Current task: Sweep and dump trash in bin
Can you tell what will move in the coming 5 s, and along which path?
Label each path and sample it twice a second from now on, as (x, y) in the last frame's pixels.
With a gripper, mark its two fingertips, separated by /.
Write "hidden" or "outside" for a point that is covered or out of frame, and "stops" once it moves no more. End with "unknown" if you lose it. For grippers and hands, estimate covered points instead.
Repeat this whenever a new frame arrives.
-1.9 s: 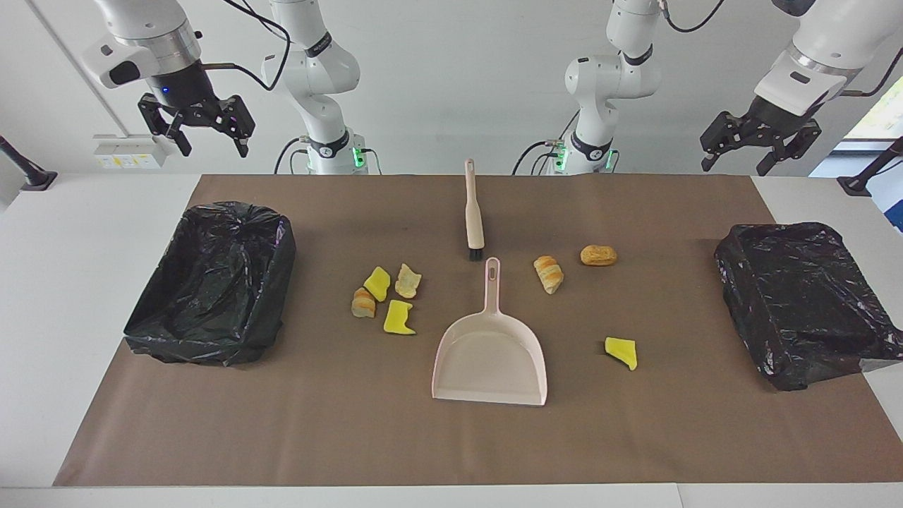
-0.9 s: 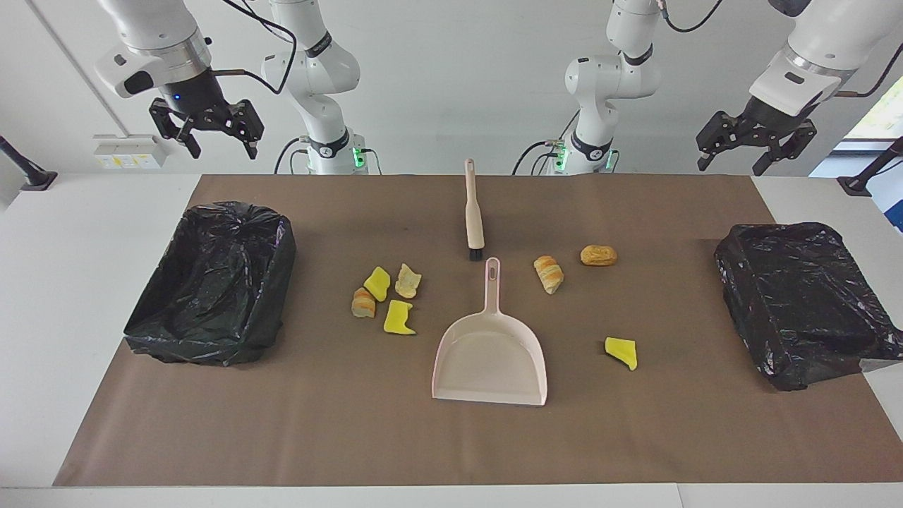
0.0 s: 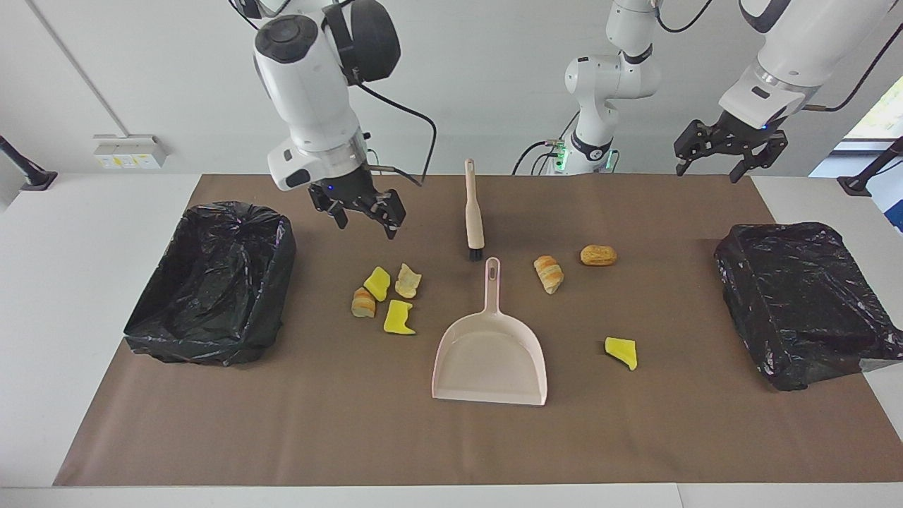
pink dustpan: (490, 351) (490, 351) (490, 351) (490, 351) (490, 351) (490, 354) (478, 351) (446, 338) (430, 327) (424, 323) (437, 309)
hand brush with beige handle: (474, 216) (474, 216) hidden hidden hidden hidden hidden (474, 216) (468, 216) (498, 219) (546, 240)
robot's left gripper: (682, 173)/(732, 178) (606, 214)/(651, 221) (567, 246)/(606, 252) (573, 239)/(611, 244) (546, 219)/(581, 225) (483, 183)/(517, 188) (452, 175)/(484, 181) (458, 179)/(483, 183) (468, 180)/(478, 181) (493, 176)/(503, 176) (538, 195)/(549, 195)
robot's right gripper: (346, 226)/(390, 235) (432, 256)/(475, 265) (458, 273)/(498, 274) (461, 279)/(501, 277) (469, 289)/(506, 287) (480, 291)/(493, 291) (465, 297)/(479, 295) (399, 278)/(412, 270) (365, 285)/(374, 274) (356, 284)/(365, 274) (379, 279)/(385, 268)

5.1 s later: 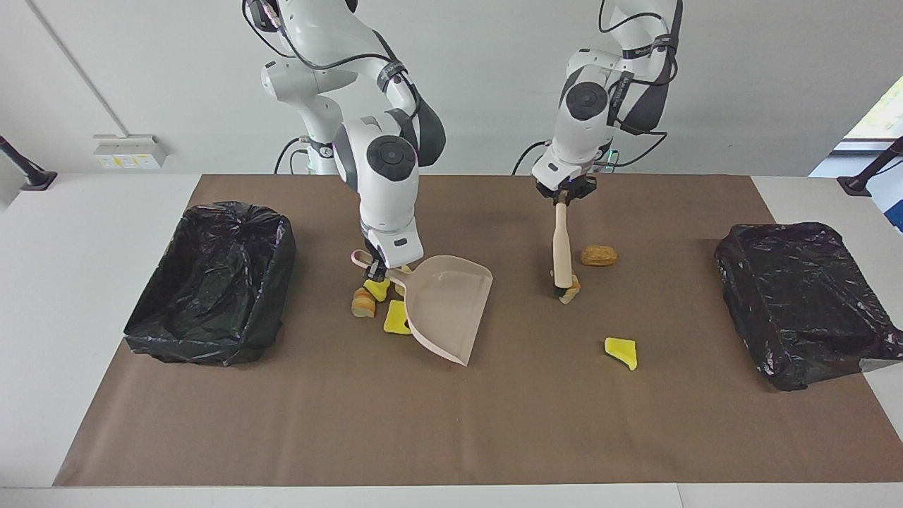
pink dustpan: (443, 303) (459, 301) (484, 289) (494, 284) (494, 284) (494, 284) (494, 284) (494, 284) (496, 278) stops
hand brush with beige handle: (562, 248) (602, 268) (627, 242) (627, 239) (595, 260) (546, 268) (546, 282) (612, 311) (660, 335) (649, 337) (598, 313)
oval brown bread roll: (598, 255) (598, 255) (598, 255) (598, 255) (571, 267) (533, 265) (512, 260) (512, 261) (515, 255) stops
striped croissant piece: (566, 285) (617, 310) (615, 309) (614, 309) (612, 312) (600, 332) (600, 332) (600, 332) (600, 332) (597, 329) (569, 296)
yellow sponge wedge: (622, 351) (622, 351) (622, 351) (622, 351) (622, 351) (622, 353) (622, 353) (622, 353) (622, 353) (619, 350) (573, 318)
robot's left gripper: (554, 203)/(564, 204) (589, 219)/(600, 219) (606, 194)/(617, 191) (600, 202)/(608, 196) (558, 233)/(566, 228) (518, 231)/(527, 228) (527, 235)/(538, 234) (603, 257)/(615, 258) (659, 280)/(672, 281) (658, 287)/(670, 291) (620, 268)/(630, 274)
robot's right gripper: (380, 279)/(386, 267) (396, 281)/(401, 270) (432, 272)/(435, 261) (438, 269)/(441, 258) stops

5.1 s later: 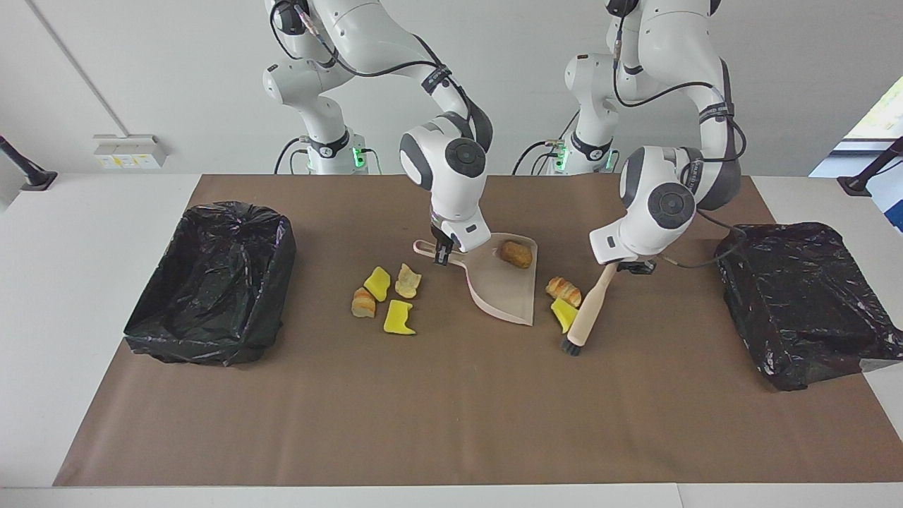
pink dustpan: (497, 275) (495, 275) (495, 275) (495, 275) (495, 275) (495, 275) (495, 275) (495, 275) (495, 275) (484, 279) (468, 284)
hand brush with beige handle: (590, 309) (539, 287) (538, 281) (574, 263) (562, 259) (528, 256) (518, 239) (512, 213) (516, 193) (525, 189) (526, 188)
oval brown bread roll: (515, 253) (515, 251) (515, 251) (513, 249) (511, 248) (501, 248) (497, 247) (495, 249) (494, 250) (485, 252) (472, 256)
striped croissant piece: (564, 291) (535, 266) (537, 265) (534, 265) (530, 264) (501, 264) (489, 266) (489, 271) (490, 272) (478, 276) (462, 281)
yellow sponge wedge: (566, 313) (515, 297) (512, 296) (553, 282) (546, 280) (509, 279) (500, 278) (519, 269) (526, 265) (517, 271) (503, 278)
robot's left gripper: (609, 264)/(619, 269) (545, 241)/(555, 245) (534, 233)/(544, 236) (561, 215)/(572, 214) (552, 215)/(562, 214) (510, 214)/(520, 214) (506, 200)/(516, 200) (507, 168)/(517, 168) (513, 149)/(523, 149) (537, 146)/(547, 145) (521, 151)/(531, 150)
robot's right gripper: (440, 263)/(443, 252) (440, 262)/(442, 252) (440, 262)/(442, 251) (440, 262)/(442, 251) (440, 262)/(442, 251) (440, 262)/(442, 251) (440, 262)/(442, 251) (440, 262)/(442, 251) (439, 262)/(442, 251) (432, 266)/(435, 255) (405, 265)/(411, 254)

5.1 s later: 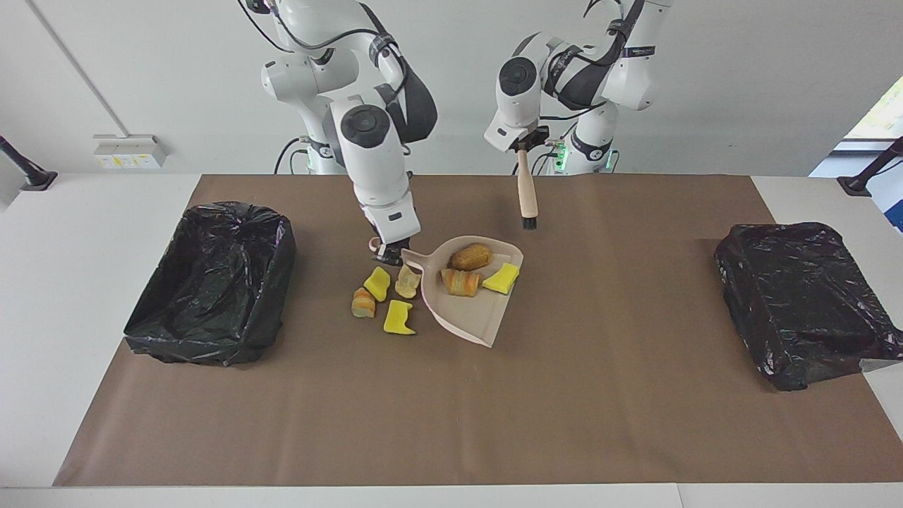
pink dustpan: (466, 285) (371, 277) (253, 251) (174, 241) (146, 249) (136, 246) (126, 241) (135, 235) (214, 266) (309, 289) (396, 311)
hand brush with beige handle: (526, 188) (502, 196) stops
oval brown bread roll: (470, 257) (380, 244) (266, 223) (189, 214) (163, 223) (190, 235) (218, 253) (222, 255) hidden (222, 255) (222, 255)
striped croissant piece: (460, 282) (365, 272) (248, 249) (172, 240) (151, 251) (178, 264) (223, 287) (230, 291) stops
yellow sponge wedge: (501, 279) (406, 270) (283, 252) (205, 246) (187, 254) (195, 262) (195, 276) (195, 278) hidden (195, 278) (195, 278)
robot's left gripper: (515, 151)/(524, 150) (491, 160)/(500, 159) (490, 163)/(499, 163) (492, 166)/(501, 166) (487, 173)/(518, 174) (526, 182)/(565, 182) (584, 172)/(631, 177) (655, 157)/(705, 160) (696, 169)/(745, 173) stops
robot's right gripper: (397, 264)/(403, 253) (301, 255)/(309, 242) (191, 229)/(200, 217) (86, 210)/(98, 199) (59, 222)/(68, 210) (49, 220)/(57, 207) (37, 214)/(45, 201) (34, 182)/(48, 172) (141, 206)/(157, 199) (264, 224)/(280, 219) (372, 243)/(387, 241)

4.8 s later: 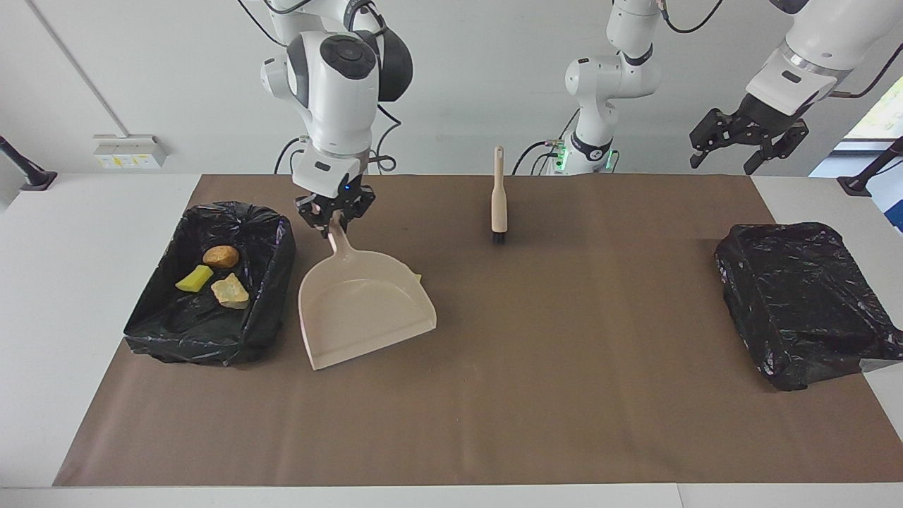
pink dustpan: (361, 303) (443, 320) (492, 337) (520, 346) stops
hand brush with beige handle: (499, 202) (499, 202) hidden hidden hidden (499, 202) (499, 202) (499, 202) (499, 202) (498, 203) (479, 206)
robot's left gripper: (696, 164)/(747, 170) (698, 163)/(749, 167) (700, 161)/(751, 165) (702, 161)/(753, 165) (704, 161)/(755, 164) (684, 176)/(736, 181) (607, 248)/(656, 252) (507, 290)/(550, 292) (494, 298)/(532, 302) (498, 295)/(532, 298) (518, 295)/(531, 297)
robot's right gripper: (323, 235)/(339, 231) (426, 252)/(441, 251) (494, 274)/(508, 274) (509, 284)/(522, 284) (485, 265)/(519, 265) (471, 208)/(509, 206) (480, 176)/(513, 174) (480, 168)/(512, 168) (487, 163)/(512, 163) (497, 170)/(506, 170) (482, 168)/(491, 169)

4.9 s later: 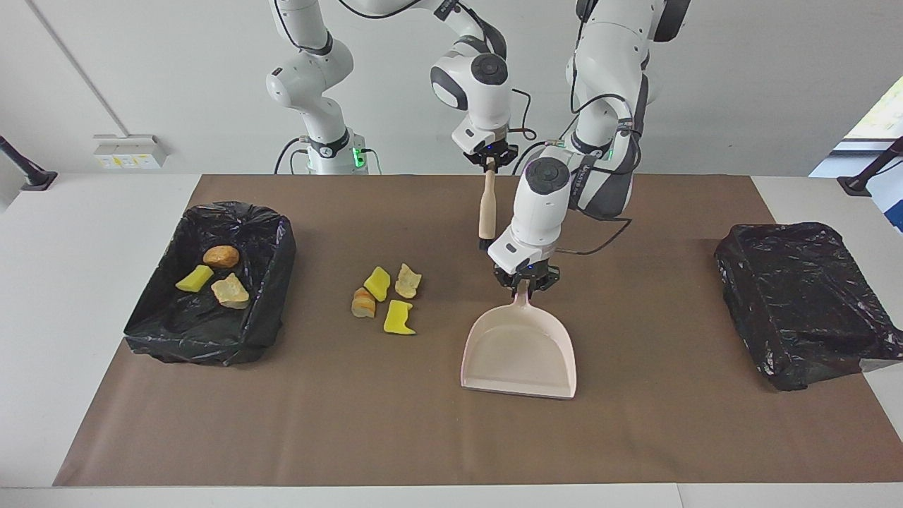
pink dustpan: (519, 347) (531, 336) (531, 312) (527, 302) (520, 294) (522, 283) (525, 278) (522, 279) stops
hand brush with beige handle: (488, 206) (422, 209) (350, 255) (346, 273) (391, 268) (440, 261) (473, 250) (426, 253) (382, 299) (406, 310) (461, 282)
yellow and green sponge piece: (377, 284) (377, 284) (377, 284) (381, 283) (415, 277) (460, 270) (497, 264) (500, 264) (498, 270) (501, 272) (521, 270)
pale bread chunk: (408, 281) (408, 281) (408, 281) (411, 280) (438, 275) (475, 261) (502, 252) (504, 254) (502, 259) (504, 261) (512, 262)
small crusty bread piece: (363, 302) (363, 302) (363, 302) (368, 301) (406, 298) (453, 292) (489, 285) (493, 286) (493, 290) (497, 293) (515, 295)
notched yellow sponge piece: (398, 317) (398, 317) (398, 317) (399, 318) (408, 321) (413, 323) (413, 323) (413, 323) (413, 323) (429, 313) (488, 286)
robot's left gripper: (513, 295)/(527, 297) (545, 282)/(558, 287) (570, 273)/(578, 282) (569, 269)/(576, 280) (564, 267)/(569, 278) (565, 255)/(570, 266) (567, 251)/(571, 262) (567, 253)/(571, 263) (567, 262)/(571, 272) stops
robot's right gripper: (488, 171)/(497, 171) (424, 165)/(434, 166) (339, 209)/(350, 210) (336, 227)/(347, 227) (386, 222)/(396, 222) (444, 222)/(453, 221) (472, 208)/(481, 207) (418, 200)/(429, 198) (344, 260)/(355, 258) (383, 266)/(393, 264) (448, 235)/(457, 231)

